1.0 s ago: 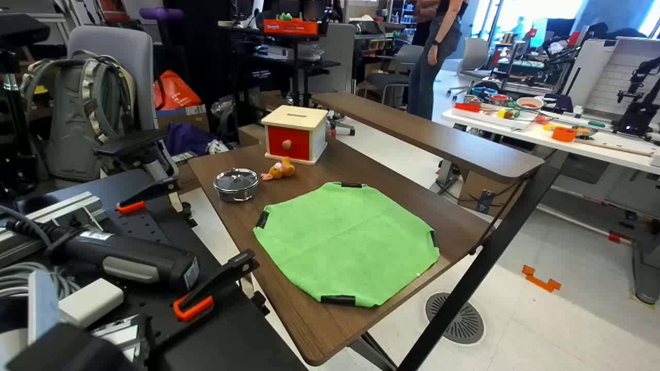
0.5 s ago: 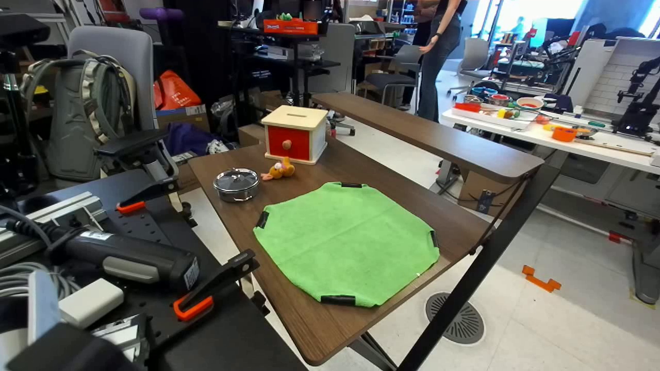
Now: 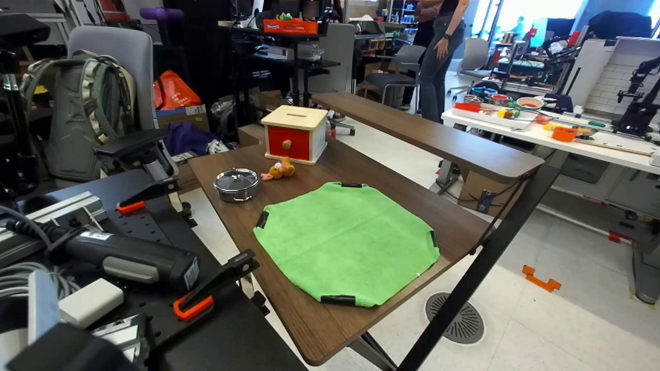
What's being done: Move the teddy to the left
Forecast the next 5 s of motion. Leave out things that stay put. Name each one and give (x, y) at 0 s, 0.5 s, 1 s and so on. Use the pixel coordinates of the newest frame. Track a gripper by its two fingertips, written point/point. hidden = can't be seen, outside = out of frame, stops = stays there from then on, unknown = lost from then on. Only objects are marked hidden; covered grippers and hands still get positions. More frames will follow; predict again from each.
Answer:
small orange teddy: (279, 170) (279, 170) (279, 170) (279, 170) (279, 170) (279, 169) (278, 163) (261, 145) (242, 137) (222, 138) (211, 150)
gripper: (206, 3)/outside (249, 90)/(229, 72) (270, 134)/(249, 117) (278, 167)/(258, 150) (285, 177)/(266, 161) (290, 177)/(275, 164) (286, 170)/(281, 166) (269, 152)/(266, 150) (243, 133)/(240, 131) (227, 141)/(225, 138) (214, 156)/(212, 153)

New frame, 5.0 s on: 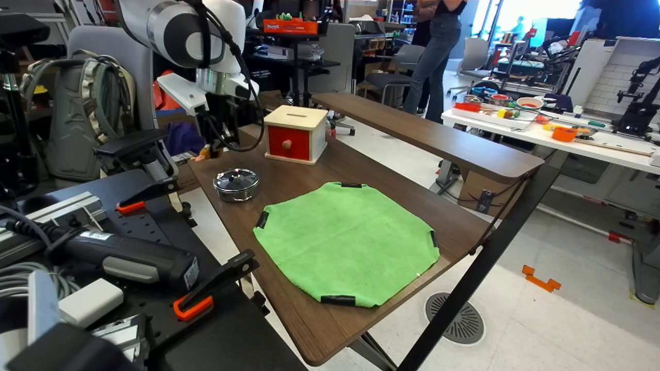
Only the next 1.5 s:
small orange teddy: (211, 150) (214, 163) (220, 164) (220, 164)
gripper: (214, 156)/(212, 153) (218, 167)/(215, 164) (234, 165)/(221, 156) (244, 133)/(225, 121)

